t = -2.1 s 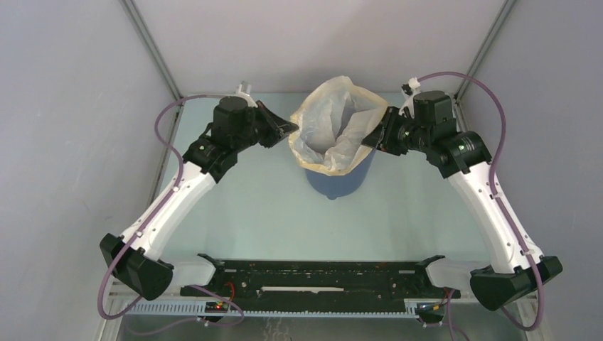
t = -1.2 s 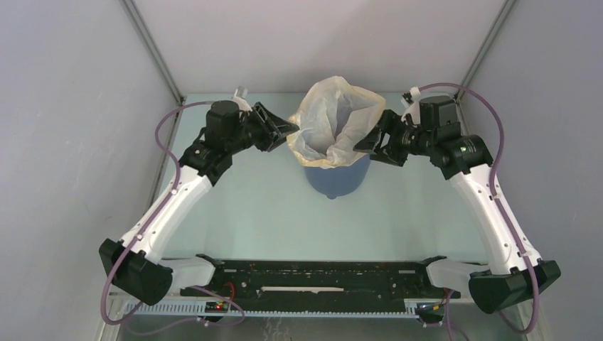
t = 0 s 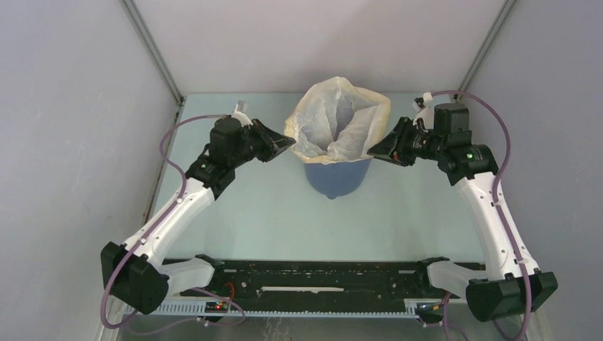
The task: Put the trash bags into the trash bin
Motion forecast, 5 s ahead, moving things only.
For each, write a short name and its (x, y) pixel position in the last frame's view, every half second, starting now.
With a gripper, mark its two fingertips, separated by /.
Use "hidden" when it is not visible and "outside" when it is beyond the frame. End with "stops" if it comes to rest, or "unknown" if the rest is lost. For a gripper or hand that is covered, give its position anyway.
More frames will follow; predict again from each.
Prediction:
translucent trash bag with yellow rim: (337, 122) (336, 122) (339, 133) (340, 130) (338, 132) (337, 132) (337, 131) (336, 130) (335, 127) (337, 132) (338, 137)
robot's left gripper: (293, 141)/(294, 140) (293, 142)/(294, 141) (292, 158)/(292, 158) (290, 161)/(295, 156) (269, 145)/(284, 135) (284, 113)/(298, 104) (294, 109)/(301, 103) (298, 109)/(298, 109) (287, 104)/(287, 104) (294, 119)/(294, 119) (294, 137)/(294, 137)
robot's right gripper: (369, 151)/(374, 154) (368, 155)/(371, 157) (373, 169)/(373, 169) (380, 163)/(384, 165) (382, 145)/(396, 152) (388, 115)/(399, 122) (390, 113)/(392, 115) (388, 115)/(388, 115) (389, 111)/(389, 111) (387, 116)/(387, 116) (380, 143)/(381, 144)

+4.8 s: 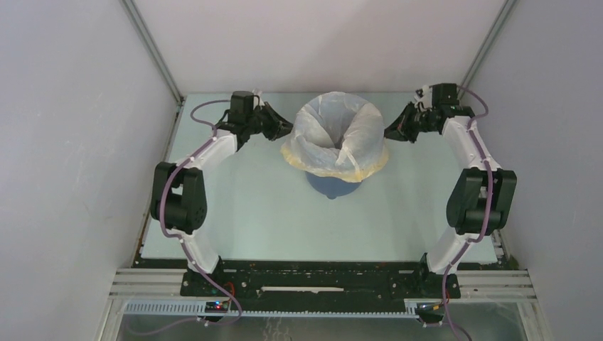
robot's left gripper: (297, 128)/(297, 128) (280, 135)/(286, 124) (276, 164)/(282, 145) (297, 154)/(297, 151) (311, 163)/(311, 163) (294, 171)/(300, 158) (287, 179)/(298, 168) (275, 181)/(287, 171) (277, 182)/(290, 171) (276, 181)/(290, 170) (268, 179)/(282, 168)
robot's right gripper: (381, 135)/(381, 135) (390, 128)/(397, 139) (388, 145)/(393, 161) (381, 153)/(381, 153) (369, 158)/(369, 158) (383, 145)/(394, 157) (362, 169)/(372, 173) (354, 160)/(367, 163) (378, 136)/(399, 141) (333, 116)/(343, 116) (330, 142)/(337, 141)

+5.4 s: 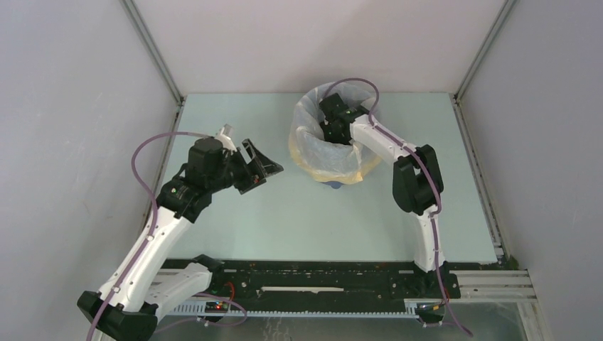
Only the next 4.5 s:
robot's left gripper: (266, 179)/(281, 168) (266, 180)/(282, 169) (272, 178)/(286, 167) (272, 181)/(287, 171) (271, 184)/(285, 174) (271, 186)/(284, 175) (272, 187)/(285, 176) (298, 187)/(307, 175) (299, 175)/(310, 165) (265, 175)/(284, 165)
robot's right gripper: (329, 154)/(334, 153) (322, 163)/(330, 162) (320, 148)/(334, 147) (327, 141)/(351, 139) (324, 133)/(349, 132) (295, 139)/(319, 134) (322, 135)/(347, 132) (329, 122)/(353, 123) (357, 153)/(379, 152) (383, 140)/(407, 142)

